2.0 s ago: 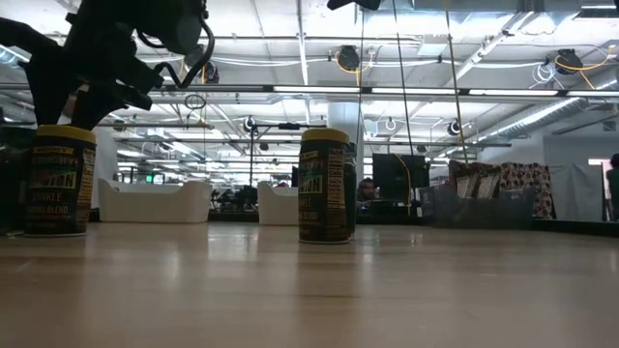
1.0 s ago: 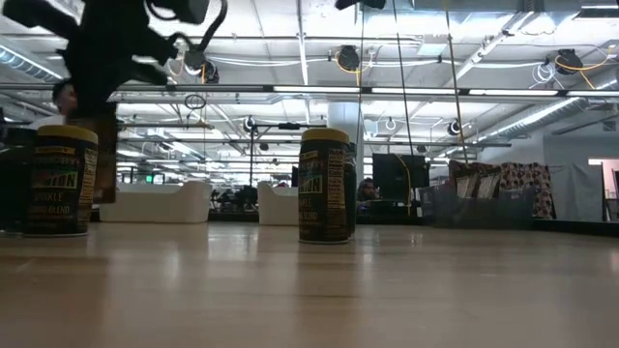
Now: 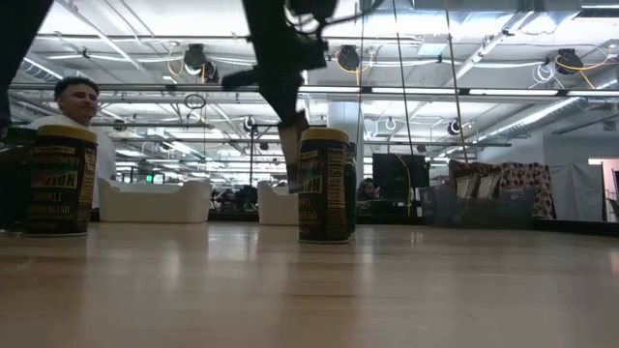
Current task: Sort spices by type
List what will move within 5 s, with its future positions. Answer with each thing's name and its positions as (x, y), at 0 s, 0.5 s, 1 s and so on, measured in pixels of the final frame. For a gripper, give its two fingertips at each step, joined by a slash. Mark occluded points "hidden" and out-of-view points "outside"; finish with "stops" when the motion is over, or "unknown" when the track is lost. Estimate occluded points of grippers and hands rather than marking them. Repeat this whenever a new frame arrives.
brown spice pouch: (299, 154) (302, 178) (303, 189) (303, 189) (303, 189) (303, 189) (303, 189) (302, 188) (300, 183) (308, 148) (375, 102)
robot's left gripper: (290, 128)/(290, 128) (292, 155)/(291, 155) (301, 151)/(289, 156) (279, 71)/(270, 67) (224, 10)/(220, 1) (207, 12)/(203, 2) stops
robot's right gripper: outside outside/(430, 6) (423, 7)/(426, 14) outside/(405, 4) (319, 47)/(326, 57) (282, 114)/(304, 128) (285, 169)/(307, 174) (284, 204)/(305, 207) (292, 206)/(298, 206) (305, 147)/(308, 148) (370, 83)/(372, 84)

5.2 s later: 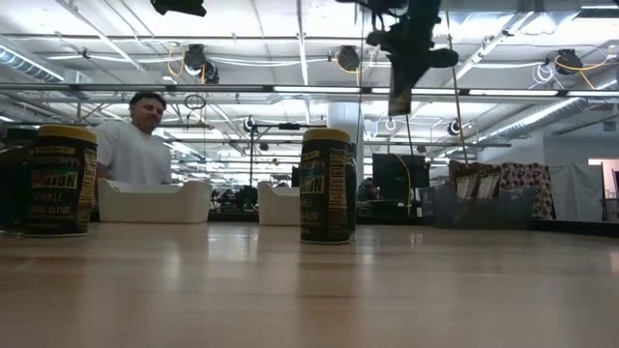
brown spice pouch: (402, 83) (436, 136) (451, 174) (452, 183) (452, 185) (453, 189) stops
robot's right gripper: (399, 97)/(402, 97) (436, 155)/(438, 155) (448, 172)/(450, 173) (448, 182)/(450, 182) (447, 181)/(449, 181) (444, 181)/(453, 181) (443, 181)/(454, 181) (448, 181)/(449, 181) (460, 172)/(460, 172) (457, 171)/(457, 171) (443, 171)/(449, 171)

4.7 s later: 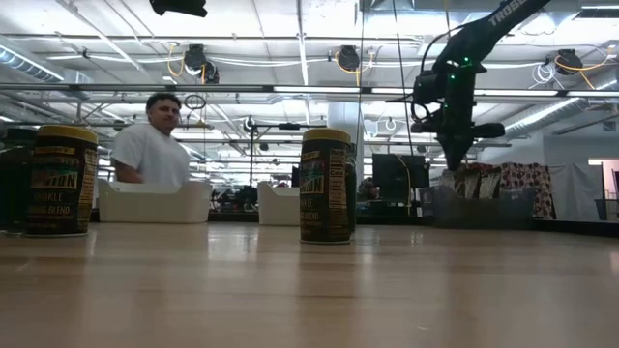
robot's left gripper: (207, 15)/(206, 5) (207, 15)/(206, 5) (207, 15)/(206, 5) (206, 18)/(203, 7) (206, 18)/(203, 7) (205, 18)/(203, 8) (197, 22)/(194, 9) (76, 1)/outside outside outside outside
robot's right gripper: (452, 171)/(452, 171) (440, 175)/(449, 176) (443, 176)/(444, 176) (448, 175)/(448, 175) (446, 174)/(446, 174) (445, 165)/(445, 165) (396, 112)/(396, 112) (347, 52)/(347, 52) (335, 31)/(335, 31) (341, 35)/(341, 35) (342, 32)/(342, 32)

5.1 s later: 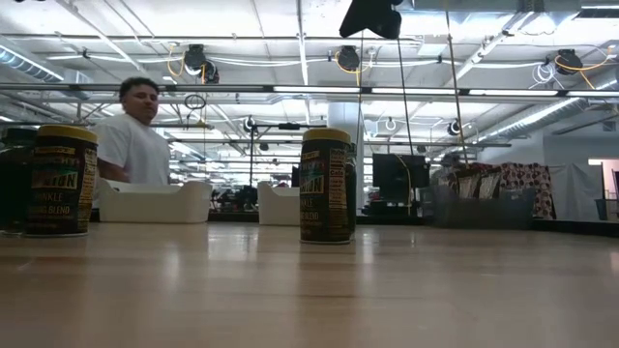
brown spice pouch: hidden hidden hidden (3, 60) (123, 93) (249, 141) (251, 189) (256, 189) stops
robot's left gripper: outside outside outside outside (193, 10)/(193, 10) (255, 121)/(255, 121) (257, 170)/(257, 170) (268, 168)/(258, 168) (266, 128)/(255, 125) (210, 73)/(206, 67) (195, 50)/(195, 38)
robot's right gripper: (343, 33)/(343, 33) (345, 33)/(345, 33) (346, 33)/(346, 33) (345, 37)/(345, 37) (374, 53)/(374, 53) (400, 34)/(400, 34) (399, 40)/(399, 40) (399, 43)/(399, 43) (394, 42)/(394, 42) (341, 49)/(341, 49) (271, 86)/(276, 94)

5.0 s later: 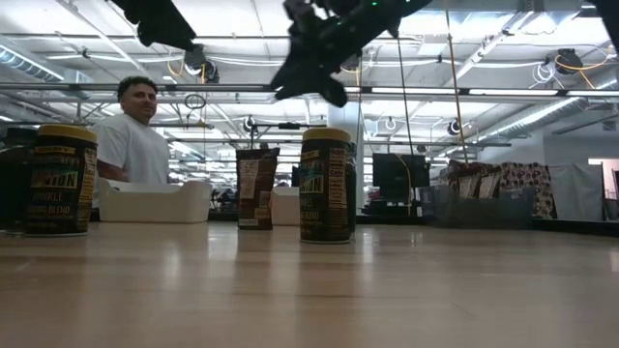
brown spice pouch: (256, 189) (256, 189) (256, 189) (254, 180) (270, 137) (357, 116) (410, 149) (427, 163) (432, 168) (434, 173) (437, 178)
robot's left gripper: (195, 50)/(195, 38) (181, 58)/(181, 45) stops
robot's right gripper: (271, 86)/(276, 94) (244, 130)/(258, 143) (243, 177)/(258, 183) (250, 184)/(251, 184) (266, 126)/(266, 126) (360, 109)/(360, 109) (410, 144)/(410, 144) (422, 158)/(422, 158) (434, 158)/(434, 158) (437, 168)/(437, 168) (434, 169)/(434, 169)

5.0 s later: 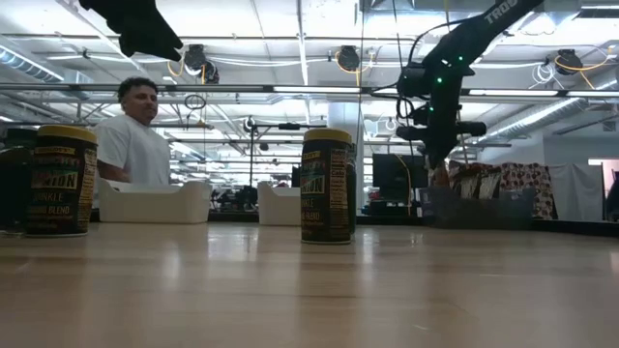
brown spice pouch: (437, 178) (437, 187) (437, 195) stops
robot's left gripper: (181, 60)/(182, 48) (181, 60)/(182, 48) (181, 60)/(182, 48) (181, 60)/(182, 48) (181, 60)/(182, 48) (181, 60)/(182, 48) (181, 60)/(182, 48) (181, 60)/(182, 48) (181, 60)/(182, 48) (185, 53)/(185, 40) (190, 45)/(190, 29)
robot's right gripper: (434, 169)/(434, 169) (430, 177)/(430, 177) (435, 188)/(435, 188) (428, 186)/(428, 186) (432, 187)/(432, 187) (432, 193)/(432, 193) (430, 193)/(431, 192) (425, 192)/(435, 192) (423, 174)/(435, 175) (391, 114)/(400, 118) (349, 19)/(352, 31)

